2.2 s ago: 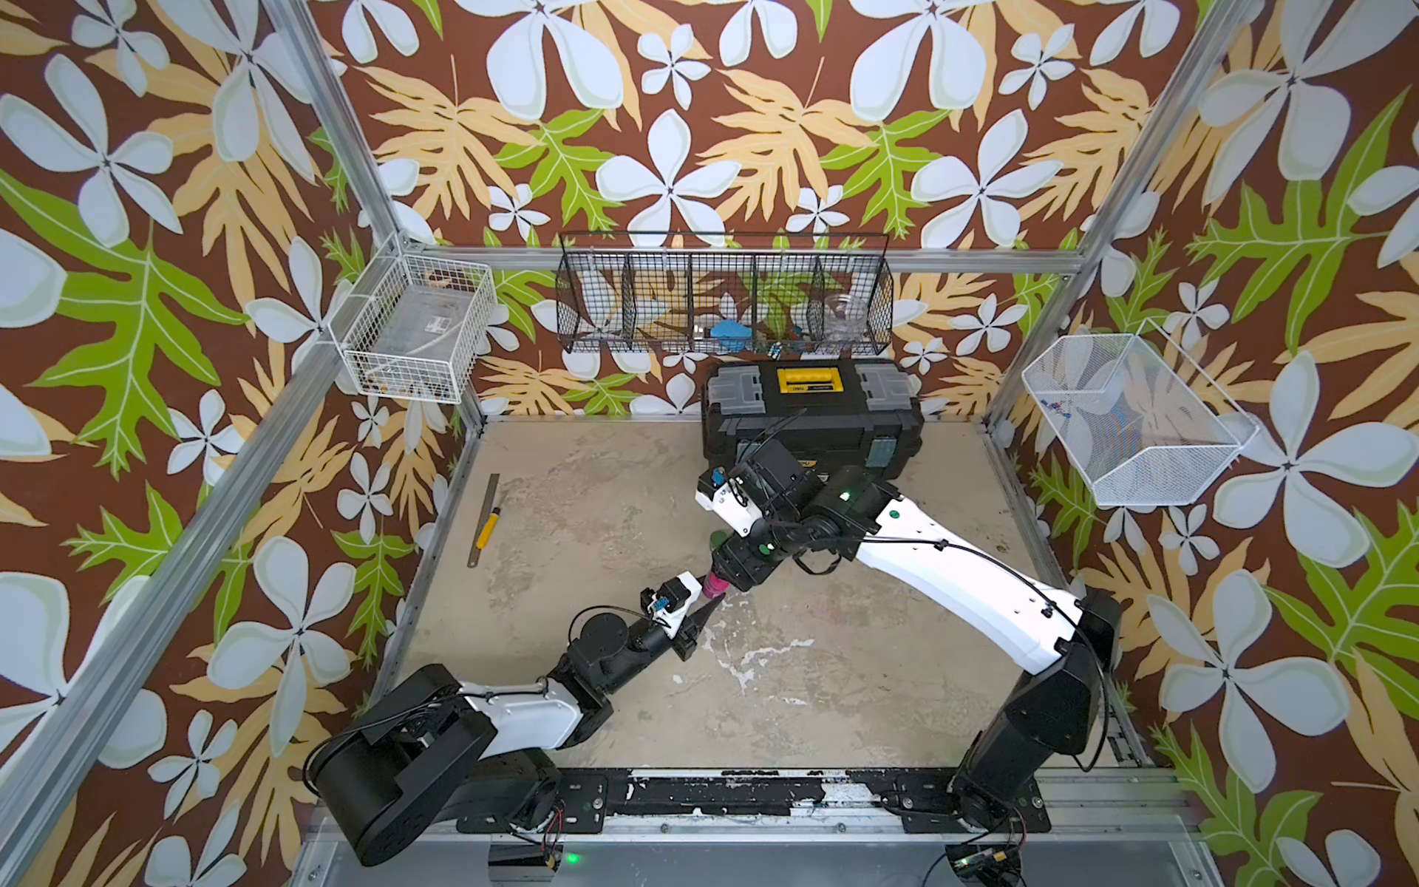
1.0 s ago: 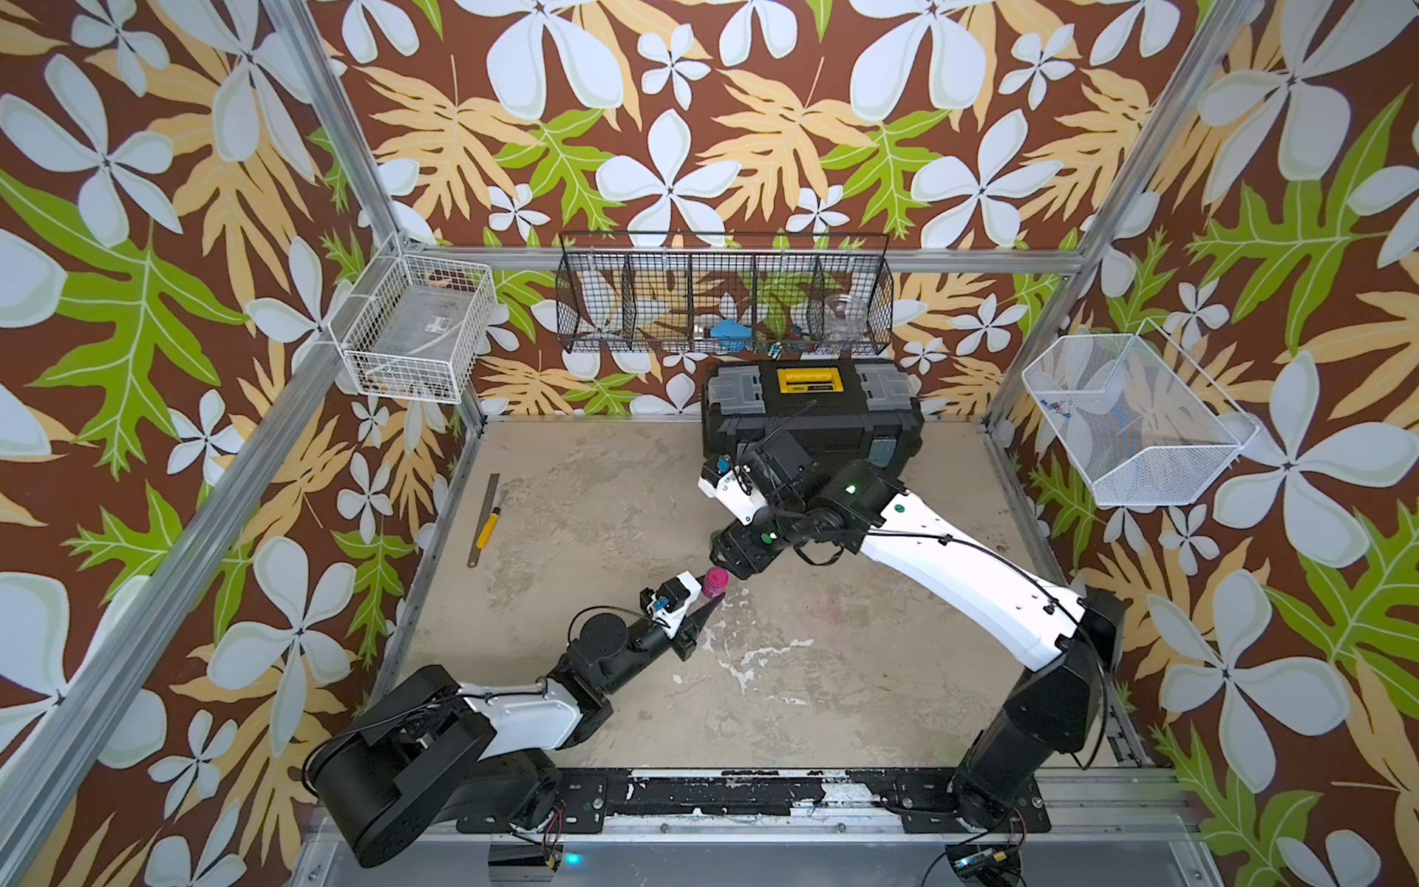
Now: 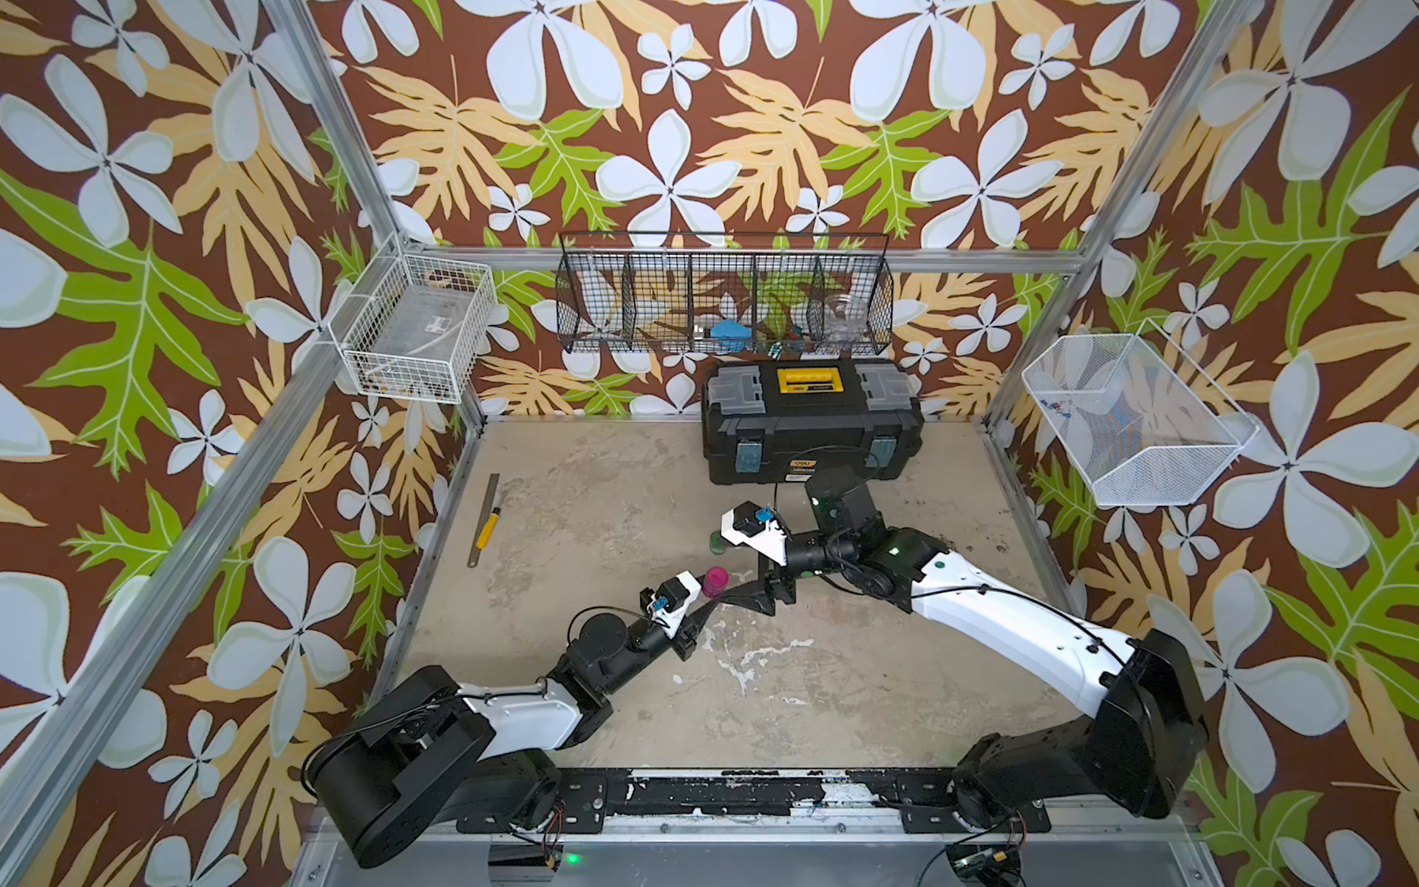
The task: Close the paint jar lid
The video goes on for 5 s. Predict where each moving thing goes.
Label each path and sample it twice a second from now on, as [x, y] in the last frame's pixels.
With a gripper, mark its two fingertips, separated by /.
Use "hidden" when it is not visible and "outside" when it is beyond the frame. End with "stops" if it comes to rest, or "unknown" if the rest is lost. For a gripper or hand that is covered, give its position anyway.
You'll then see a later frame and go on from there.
robot's right gripper: [715, 596]/[719, 545] [711, 592]/[713, 554] [711, 589]/[714, 554] [713, 588]/[715, 559] [713, 587]/[714, 567] [712, 584]/[716, 567] [708, 584]/[717, 568] [707, 582]/[721, 570] [701, 580]/[719, 570] [693, 584]/[722, 567] [719, 542]/[753, 510]

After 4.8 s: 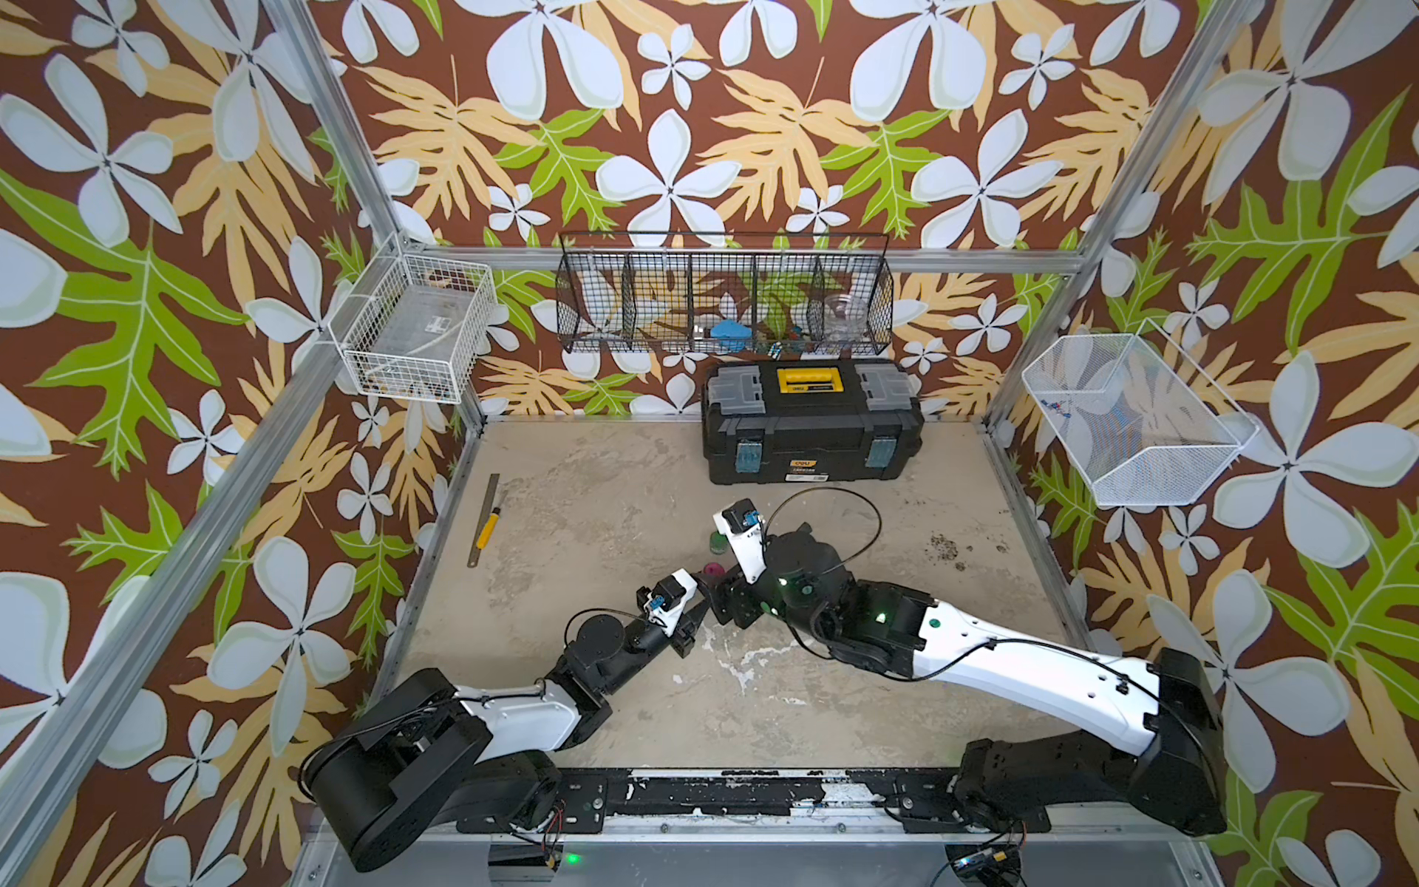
robot's right gripper: [694, 574]/[733, 547] [735, 564]/[742, 514] [729, 589]/[717, 542] [716, 591]/[706, 553] [714, 588]/[706, 556] [714, 587]/[707, 561] [710, 586]/[706, 567] [705, 582]/[707, 564] [698, 579]/[710, 564] stops

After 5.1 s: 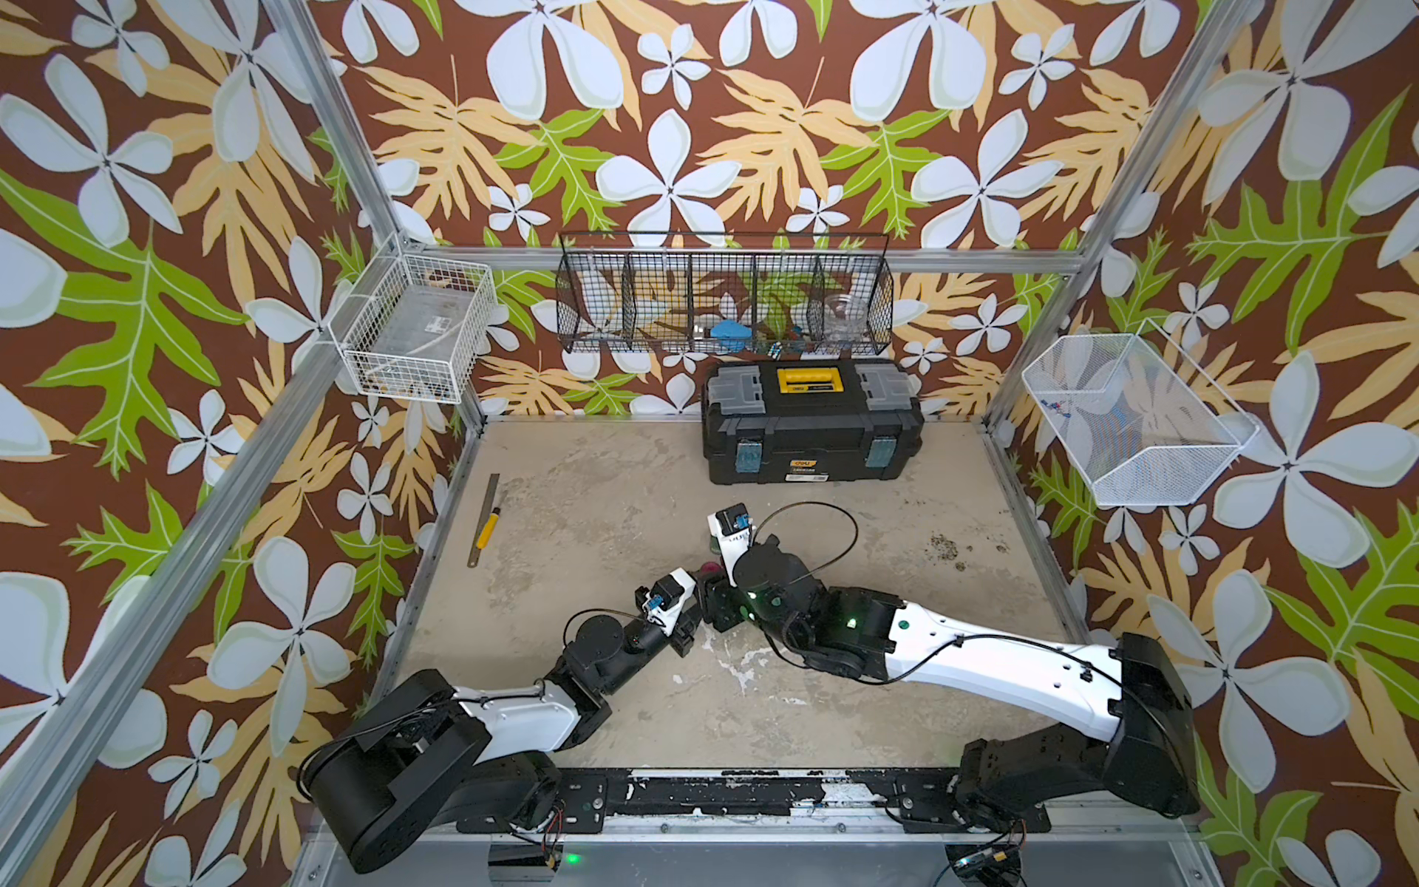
robot's right gripper: [687, 575]/[721, 560] [732, 529]/[761, 500] [726, 574]/[716, 522] [721, 593]/[707, 553] [713, 586]/[705, 561] [711, 588]/[707, 569] [704, 585]/[706, 567] [701, 585]/[712, 569] [703, 583]/[716, 569] [700, 590]/[718, 568] [699, 586]/[726, 554]

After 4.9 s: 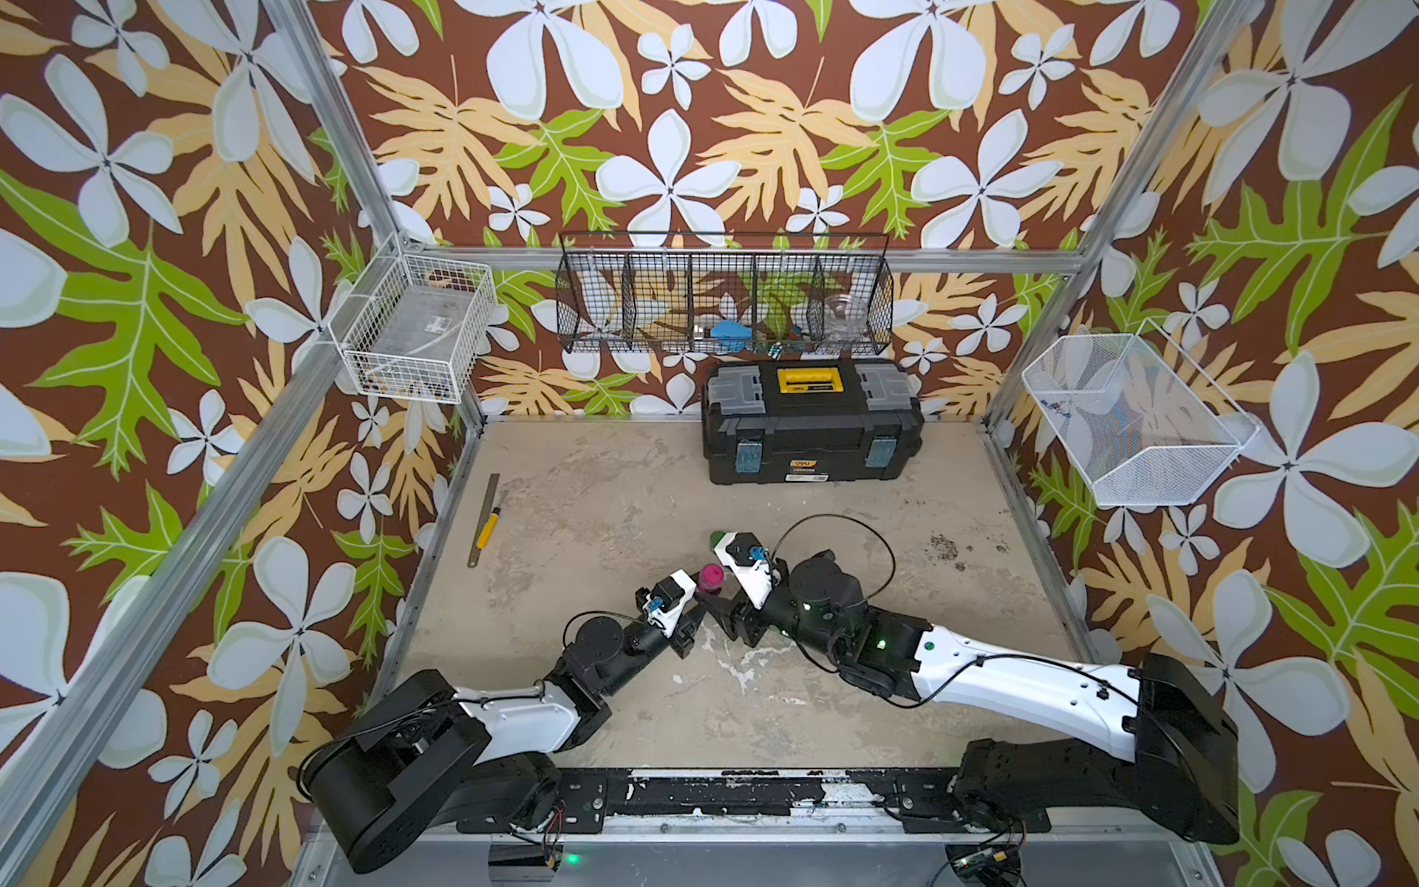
robot's right gripper: [696, 592]/[722, 560] [713, 554]/[742, 523] [705, 563]/[732, 533] [705, 572]/[731, 544] [712, 566]/[738, 537] [711, 571]/[736, 544] [724, 574]/[726, 533] [719, 594]/[710, 555] [714, 590]/[707, 553] [713, 591]/[706, 560] [712, 588]/[708, 569]

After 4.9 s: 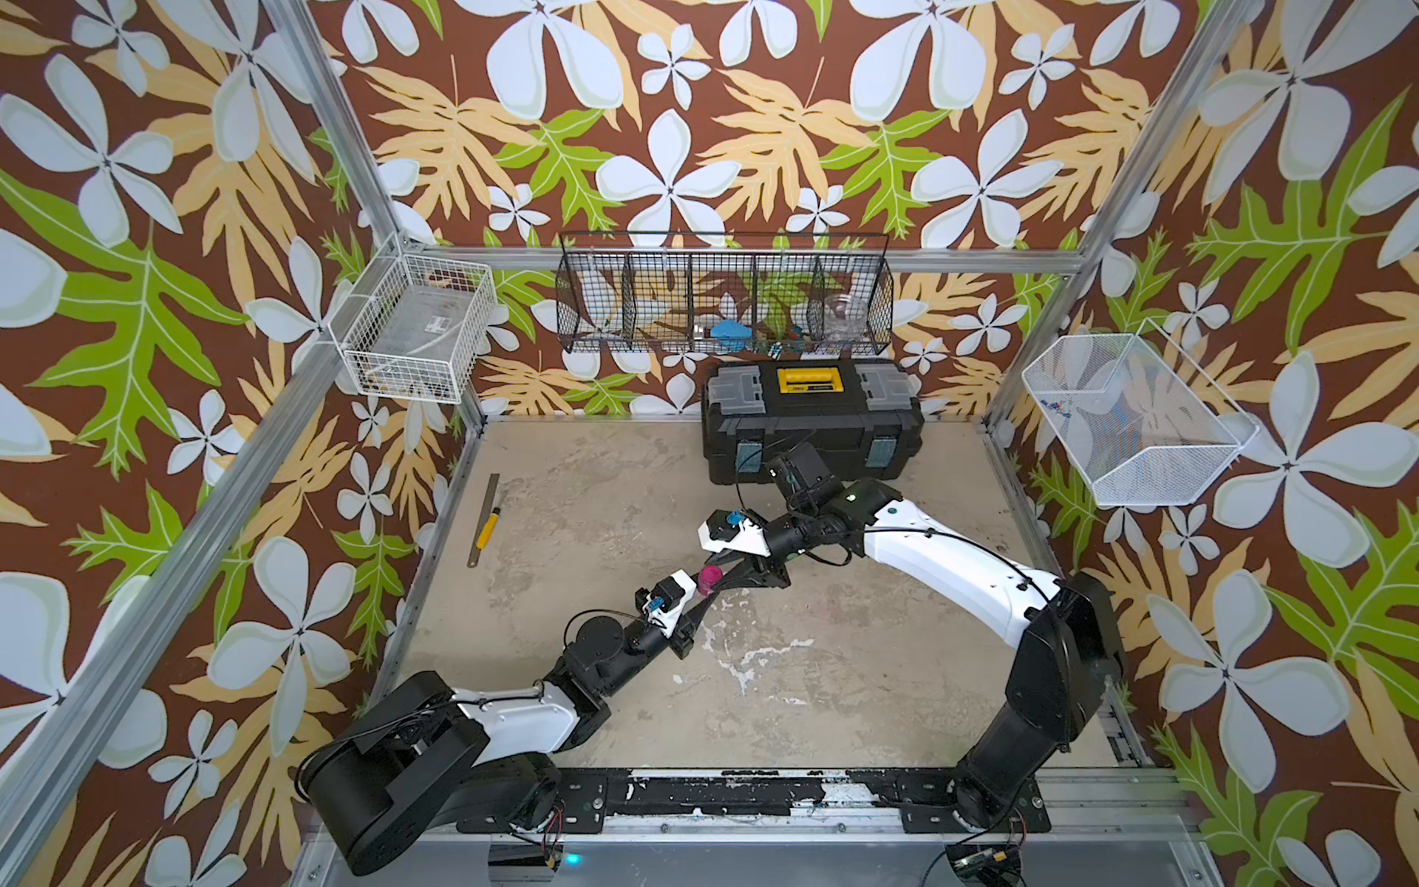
robot's right gripper: [713, 588]/[708, 568] [710, 587]/[707, 567] [704, 586]/[708, 567] [700, 586]/[712, 570] [696, 586]/[712, 576] [696, 585]/[713, 578] [692, 585]/[717, 576] [692, 572]/[727, 558] [721, 553]/[743, 515] [723, 595]/[712, 546] [717, 598]/[706, 556]

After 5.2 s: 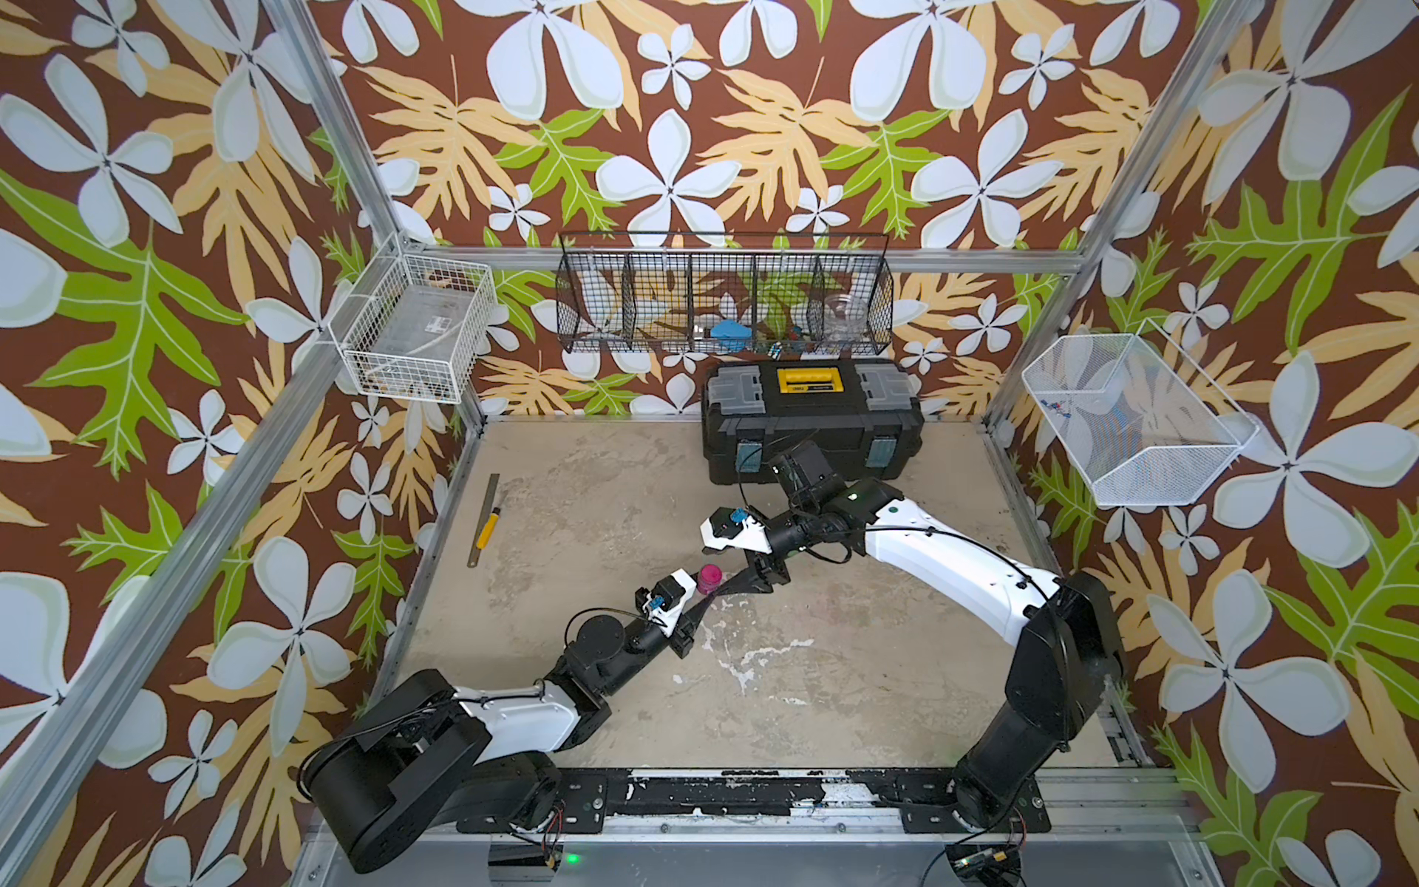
robot's right gripper: [714, 593]/[705, 555] [710, 590]/[703, 562] [707, 589]/[703, 569] [702, 586]/[704, 566] [697, 588]/[706, 571] [694, 586]/[708, 574] [693, 585]/[710, 575] [688, 582]/[711, 569] [693, 559]/[722, 545] [722, 552]/[751, 539] [720, 556]/[749, 542]

